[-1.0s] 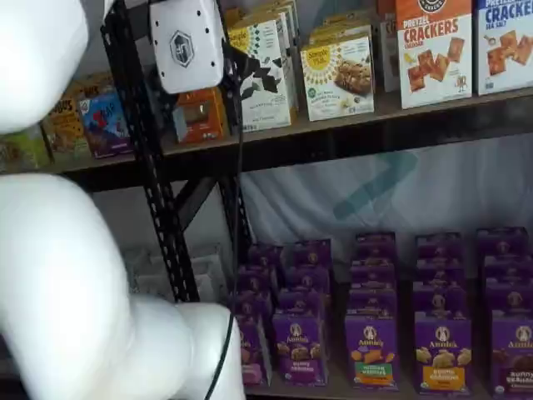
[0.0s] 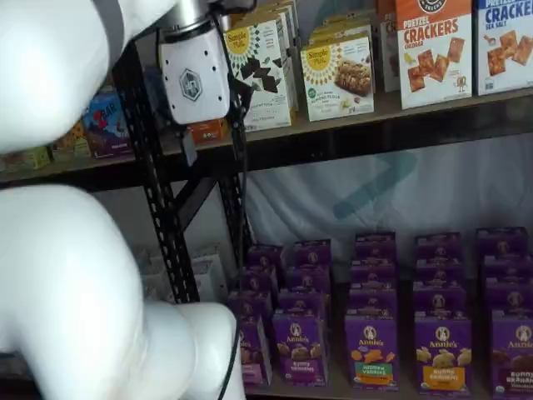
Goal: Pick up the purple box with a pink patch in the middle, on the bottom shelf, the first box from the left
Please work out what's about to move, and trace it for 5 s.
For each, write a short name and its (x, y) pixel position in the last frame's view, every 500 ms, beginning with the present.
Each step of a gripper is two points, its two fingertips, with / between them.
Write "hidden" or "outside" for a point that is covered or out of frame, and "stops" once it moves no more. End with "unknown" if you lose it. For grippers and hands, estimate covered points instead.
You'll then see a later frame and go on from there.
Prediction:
gripper: (192, 158)/(237, 153) (203, 196)/(246, 194) (221, 236)/(261, 233) (225, 270)/(263, 268) (228, 288)/(264, 288) (228, 301)/(264, 303) (233, 315)/(268, 315) (235, 322)/(269, 322) (235, 326)/(268, 327) (235, 323)/(266, 325) (234, 321)/(265, 322)

